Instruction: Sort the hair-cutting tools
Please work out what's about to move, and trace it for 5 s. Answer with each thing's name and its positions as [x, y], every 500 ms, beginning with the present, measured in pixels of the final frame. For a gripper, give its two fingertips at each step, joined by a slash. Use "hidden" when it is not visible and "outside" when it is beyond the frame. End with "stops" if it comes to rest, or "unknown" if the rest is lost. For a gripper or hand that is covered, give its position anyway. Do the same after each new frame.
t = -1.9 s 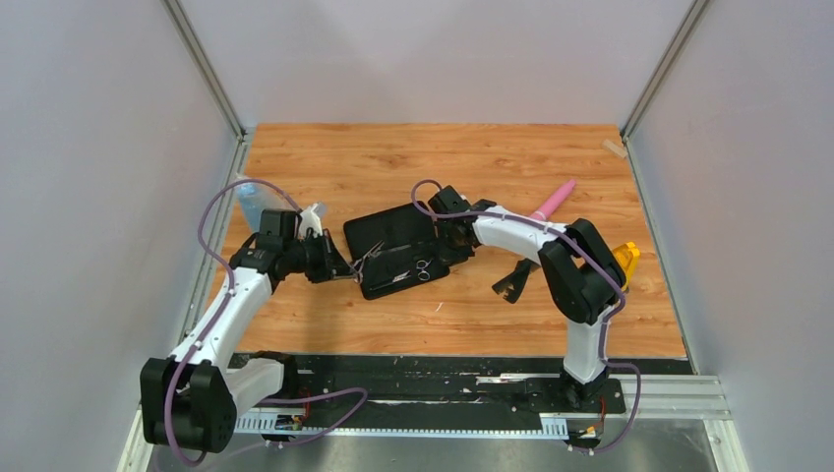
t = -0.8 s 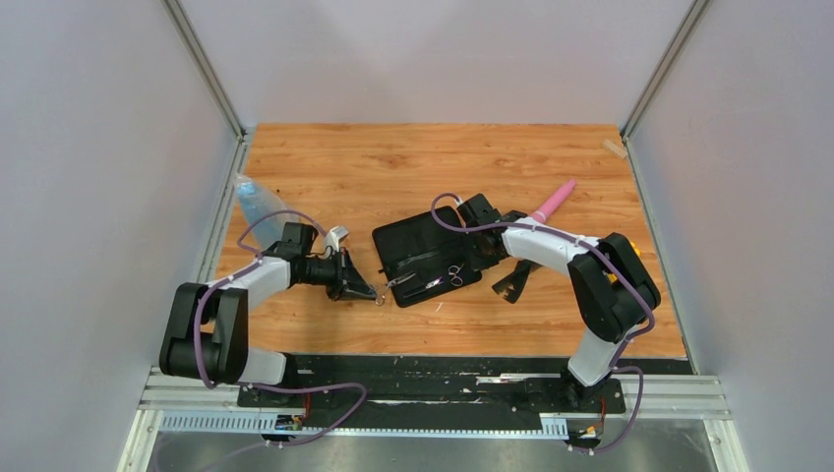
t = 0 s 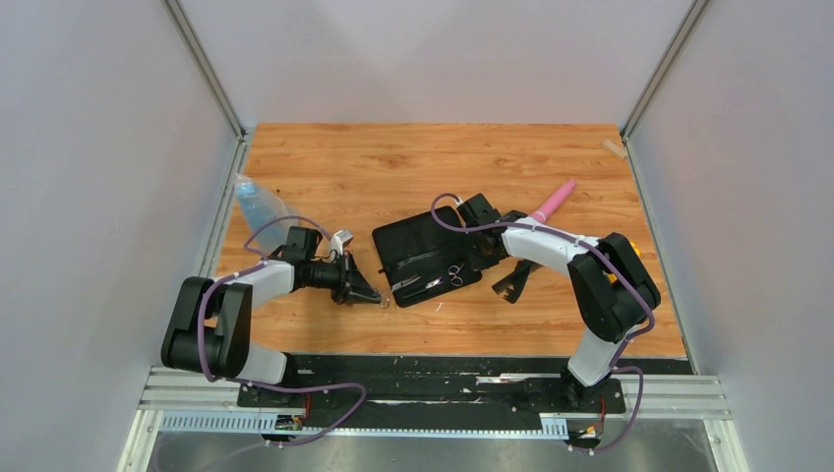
silver scissors: [399, 289] [400, 289] [398, 289] [397, 288] [394, 288] [391, 287] [391, 286] [395, 283] [405, 278] [409, 276] [411, 276]
robot's left gripper: [381, 299]/[381, 299] [384, 299]/[384, 299] [383, 296]/[386, 293] [373, 299]/[386, 290] [353, 299]/[369, 292] [355, 294]/[368, 289] [360, 292]/[368, 289] [367, 288]/[373, 286] [378, 281]/[384, 279] [383, 278]/[390, 277] [385, 278]/[391, 277]

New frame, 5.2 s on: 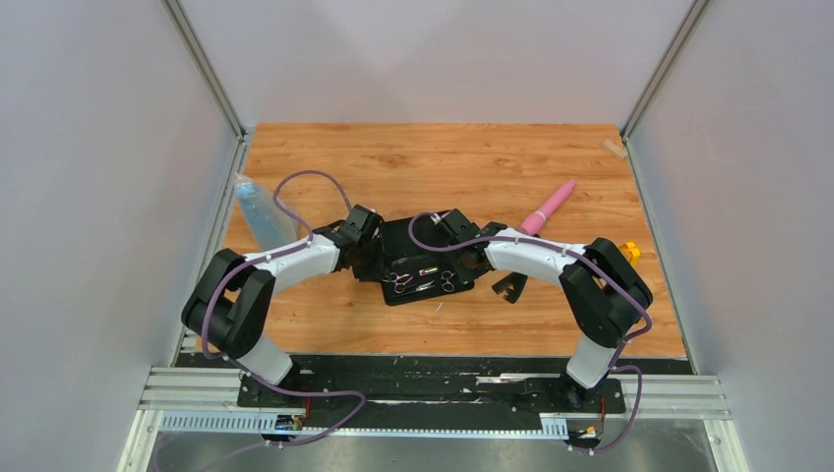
black zip case: [424, 258] [422, 258] [418, 261] [408, 266] [409, 265] [409, 265] [409, 265] [408, 267] [407, 272] stops
silver scissors: [412, 276] [411, 276] [408, 279] [398, 282] [399, 282] [399, 282] [399, 282] [398, 282] [396, 286] stops
silver scissors: [437, 283] [435, 283] [432, 285] [421, 288] [421, 288] [421, 288] [421, 288] [420, 290] [413, 299] [408, 306] [407, 307]
robot's left gripper: [384, 279]/[391, 278] [387, 276]/[393, 275] [387, 281]/[402, 278] [372, 283]/[394, 280] [372, 289]/[386, 288] [384, 296]/[391, 295] [386, 295]/[390, 294] [366, 281]/[394, 278] [314, 268]/[350, 260] [299, 261]/[337, 259] [303, 257]/[341, 260]
robot's right gripper: [468, 277]/[469, 277] [466, 277]/[467, 277] [466, 277]/[467, 277] [453, 279]/[454, 279] [452, 280]/[454, 279] [452, 280]/[454, 279] [452, 280]/[454, 279] [454, 287]/[456, 286] [425, 310]/[441, 302] [439, 251]/[458, 239] [433, 249]/[442, 239]

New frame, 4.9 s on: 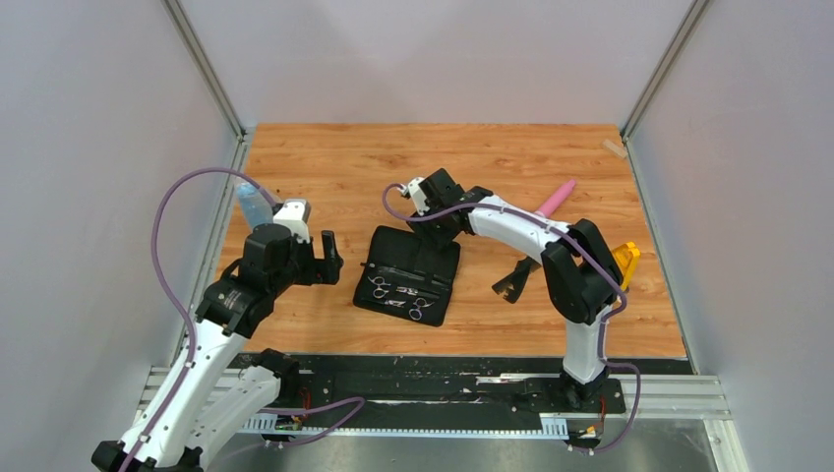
black zip case: [407, 275] [410, 279] [410, 288] stops
silver scissors: [408, 306] [404, 308] [391, 313] stops
straight black comb: [525, 269] [525, 269] [525, 269] [525, 269] [525, 269] [524, 270] [520, 276] [510, 274] [477, 262] [444, 257] [426, 254]
robot's left gripper: [304, 258]/[341, 260] [304, 259]/[341, 261] [310, 260]/[346, 263] [314, 231]/[351, 235] [302, 233]/[340, 237] [302, 232]/[340, 236] [303, 234]/[342, 238] [306, 233]/[344, 238] [345, 239]/[378, 242] [392, 231]/[414, 223] [425, 231]/[427, 230]
robot's right gripper: [431, 247]/[445, 234] [449, 252]/[450, 251] [455, 280]/[457, 280] [489, 248]/[522, 261] [528, 254]/[551, 276] [532, 263]/[543, 274] [525, 268]/[532, 274] [511, 265]/[520, 268] [464, 247]/[473, 247] [427, 251]/[435, 249] [420, 247]/[428, 245]

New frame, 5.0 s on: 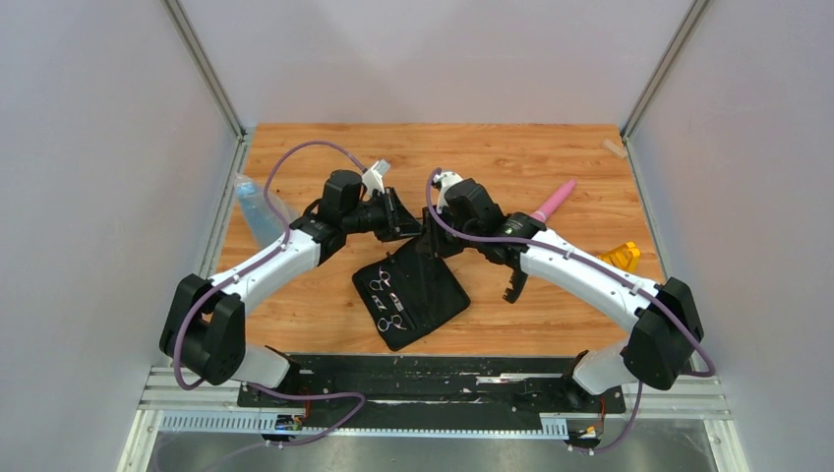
black zip case: [410, 292] [410, 292] [410, 292] [410, 292] [410, 292] [410, 292] [410, 292] [412, 293] [415, 295] [423, 293] [427, 293]
silver scissors: [390, 295] [390, 295] [390, 295] [390, 295] [390, 295] [390, 295] [390, 295] [390, 295] [393, 295] [403, 296] [409, 297]
silver scissors: [386, 316] [386, 316] [386, 316] [386, 316] [386, 316] [386, 316] [386, 316] [386, 316] [388, 316] [405, 318] [414, 319]
straight black comb: [426, 254] [414, 248] [392, 238] [394, 240] [405, 248] [437, 265] [455, 299] [468, 299] [469, 295] [469, 287] [462, 271]
robot's left gripper: [426, 230]/[427, 230] [404, 221]/[404, 221] [381, 213]/[381, 213] [382, 216]/[382, 216] [371, 226]/[390, 209] [364, 239]/[390, 232] [386, 249]/[409, 248] [389, 256]/[403, 256] [393, 257]/[399, 257] [396, 261]/[400, 261] [398, 264]/[401, 264]
robot's right gripper: [420, 247]/[428, 245] [417, 262]/[434, 252] [409, 293]/[420, 273] [400, 272]/[408, 258] [413, 265]/[414, 264] [452, 284]/[453, 284] [471, 322]/[472, 322] [483, 314]/[484, 314] [479, 309]/[480, 310] [478, 301]/[479, 302] [471, 287]/[472, 288]

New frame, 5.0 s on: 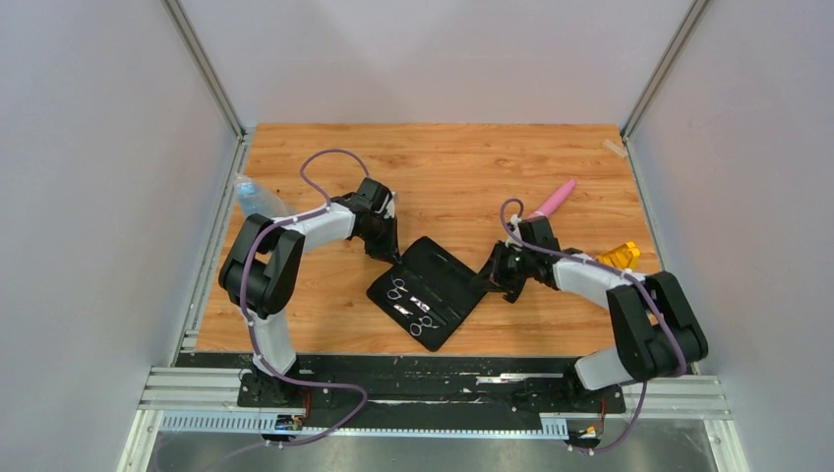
silver scissors: [414, 319] [421, 322] [424, 326] [424, 327] [428, 325] stops
straight black comb: [461, 270] [451, 263] [445, 265] [442, 265] [433, 262] [429, 258] stops
robot's left gripper: [398, 264]/[400, 264] [391, 272]/[393, 272] [387, 278]/[388, 278] [387, 279]/[387, 279] [383, 284]/[383, 284] [380, 286]/[380, 286] [379, 286]/[379, 286] [348, 285]/[377, 284] [302, 231]/[342, 229] [270, 237]/[312, 233] [263, 234]/[305, 228]
robot's right gripper: [469, 285]/[470, 286] [461, 275]/[464, 276] [473, 272]/[484, 275] [466, 284]/[475, 286] [466, 280]/[473, 281] [461, 265]/[473, 265] [466, 266]/[478, 267] [506, 262]/[528, 271] [511, 273]/[532, 282] [512, 273]/[525, 278] [508, 296]/[522, 299]

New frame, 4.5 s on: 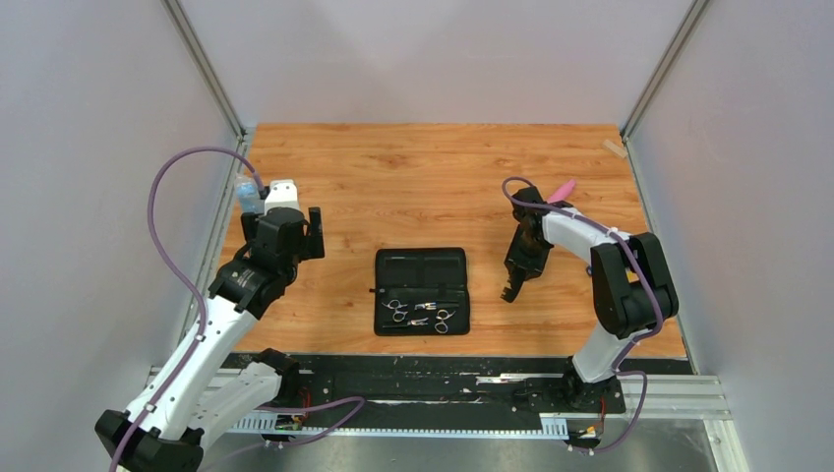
black comb with handle: [520, 270] [507, 266] [493, 262] [477, 258] [451, 250] [441, 250] [432, 253] [425, 252] [435, 236] [454, 207] [450, 194]
robot's left gripper: [269, 238]/[311, 234] [263, 234]/[305, 228] [287, 234]/[327, 232] [363, 235]/[392, 230] [406, 228]/[429, 216] [428, 217]/[430, 215] [416, 215]/[416, 215] [422, 214]/[422, 214] [394, 209]/[419, 204] [376, 218]/[398, 209] [406, 223]/[412, 204]
robot's right gripper: [512, 273]/[525, 278] [509, 297]/[522, 300] [501, 283]/[514, 284] [472, 267]/[485, 265] [447, 262]/[460, 258] [433, 262]/[445, 257] [425, 244]/[439, 238] [412, 235]/[421, 232] [423, 232]/[428, 230] [451, 187]/[455, 186] [449, 168]/[453, 165]

